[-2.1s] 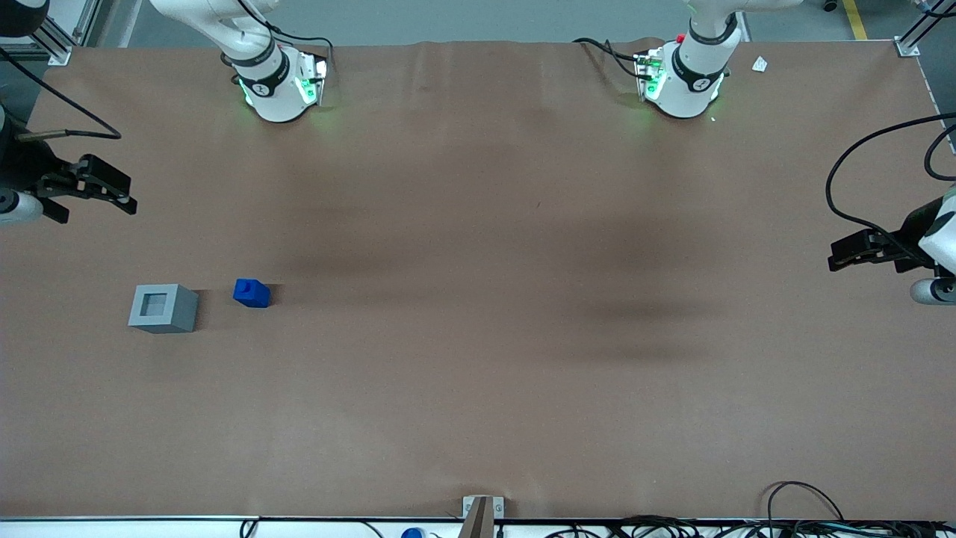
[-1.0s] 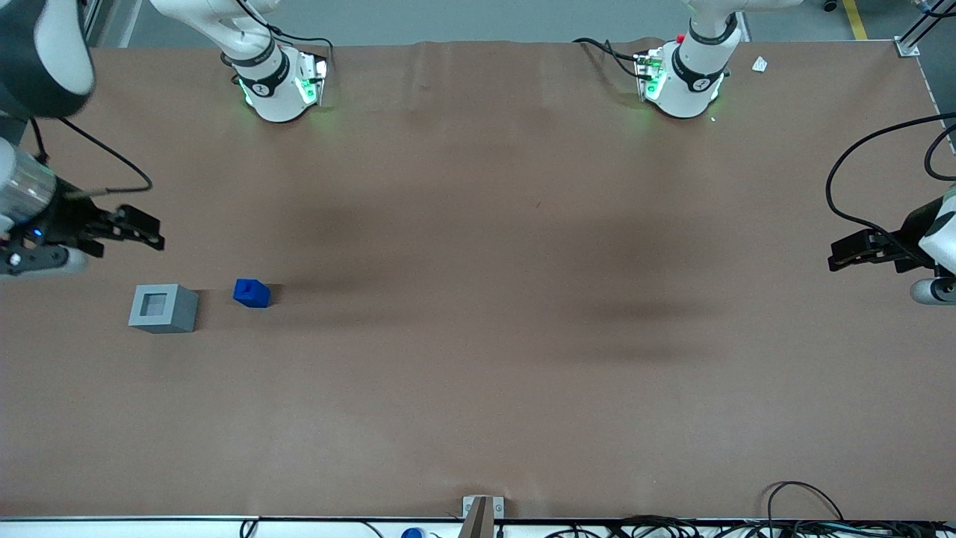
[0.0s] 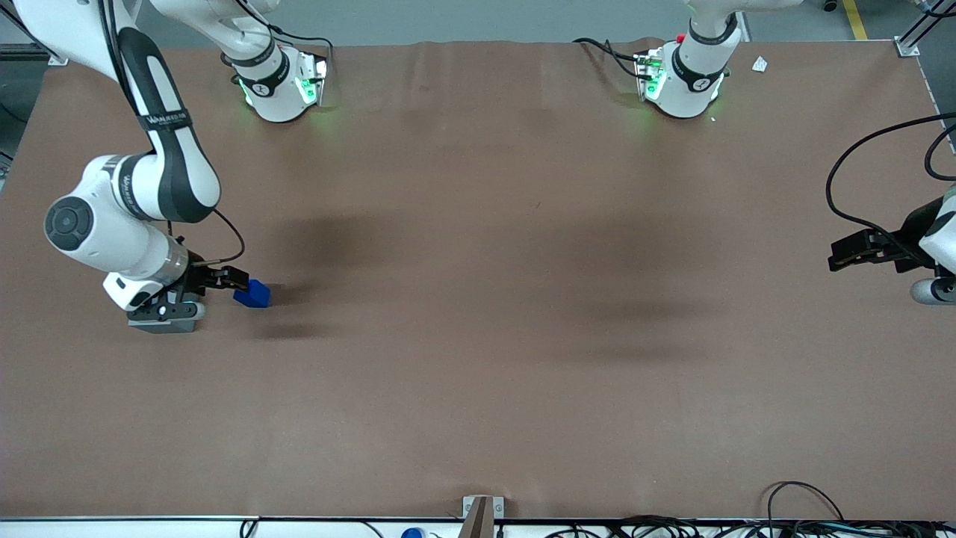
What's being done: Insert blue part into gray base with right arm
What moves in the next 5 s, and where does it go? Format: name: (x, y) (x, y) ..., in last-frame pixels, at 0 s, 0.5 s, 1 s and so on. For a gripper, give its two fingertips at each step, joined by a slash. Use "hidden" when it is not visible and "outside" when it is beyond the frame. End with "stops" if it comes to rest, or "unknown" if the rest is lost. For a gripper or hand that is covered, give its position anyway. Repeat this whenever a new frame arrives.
blue part: (252, 293) (252, 293) (252, 293) (254, 294) (252, 296) (212, 296) (170, 297) (150, 296) (143, 297) (138, 298) (134, 299)
gripper: (206, 292)/(247, 289) (226, 293)/(263, 290) (233, 290)/(268, 288) (241, 289)/(266, 287) (240, 290)/(260, 289) (198, 290)/(219, 291) (154, 291)/(175, 291) (138, 289)/(159, 290) (121, 289)/(143, 290) stops

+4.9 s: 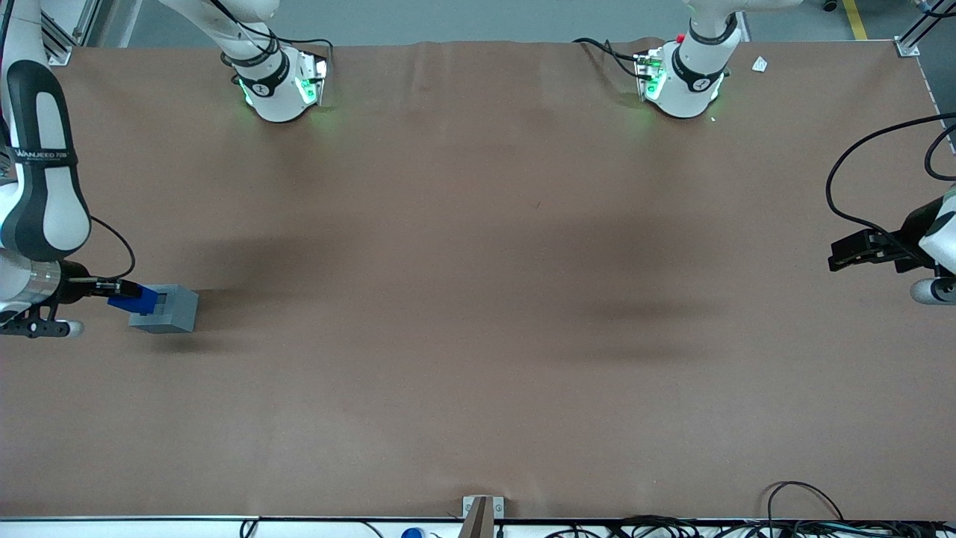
gripper: (119, 293)/(141, 293) (119, 293)/(141, 293) (121, 293)/(143, 293) (126, 294)/(147, 294) (129, 296)/(150, 296) (129, 298)/(153, 297) (121, 300)/(161, 299) (78, 283)/(125, 278) (49, 243)/(104, 236) (49, 192)/(109, 183) (60, 180)/(118, 170)

